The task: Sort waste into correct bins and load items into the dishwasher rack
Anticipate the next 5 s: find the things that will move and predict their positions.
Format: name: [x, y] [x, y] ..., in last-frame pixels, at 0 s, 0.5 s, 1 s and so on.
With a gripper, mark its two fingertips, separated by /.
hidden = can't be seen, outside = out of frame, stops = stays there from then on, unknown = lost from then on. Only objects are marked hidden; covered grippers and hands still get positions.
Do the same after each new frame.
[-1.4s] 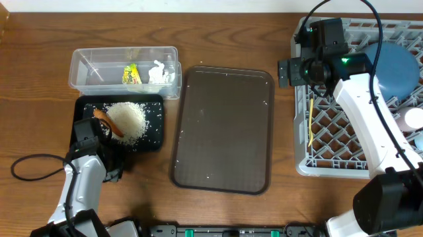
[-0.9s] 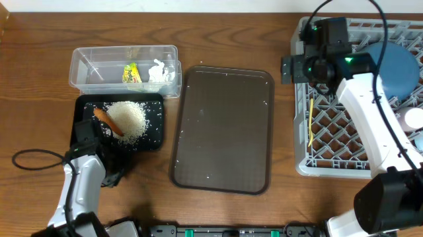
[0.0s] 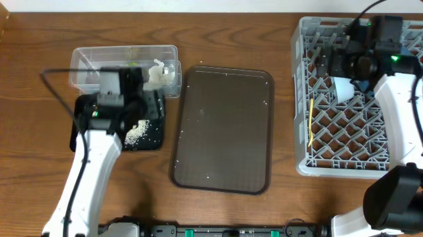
robot's left gripper: [141, 99]/[165, 98] [139, 117]/[166, 117] [120, 128]/[151, 128] [115, 127]/[151, 125] stops
robot's right gripper: [317, 62]/[350, 65] [322, 82]/[354, 87] [329, 87]/[366, 91] [334, 102]/[372, 108] [333, 106]/[371, 112] [332, 106]/[370, 112] [327, 111]/[368, 112] [316, 121]/[355, 119] [310, 134]/[347, 132] stops

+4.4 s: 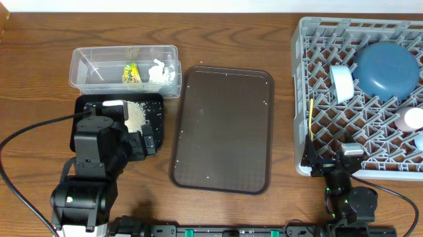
robot's left gripper: [115, 127]/[151, 125] [115, 127]/[151, 125] [115, 127]/[151, 125] [115, 127]/[151, 125] [115, 127]/[151, 125] [112, 135]/[149, 133] [119, 137]/[153, 135] [116, 135]/[150, 134] stops

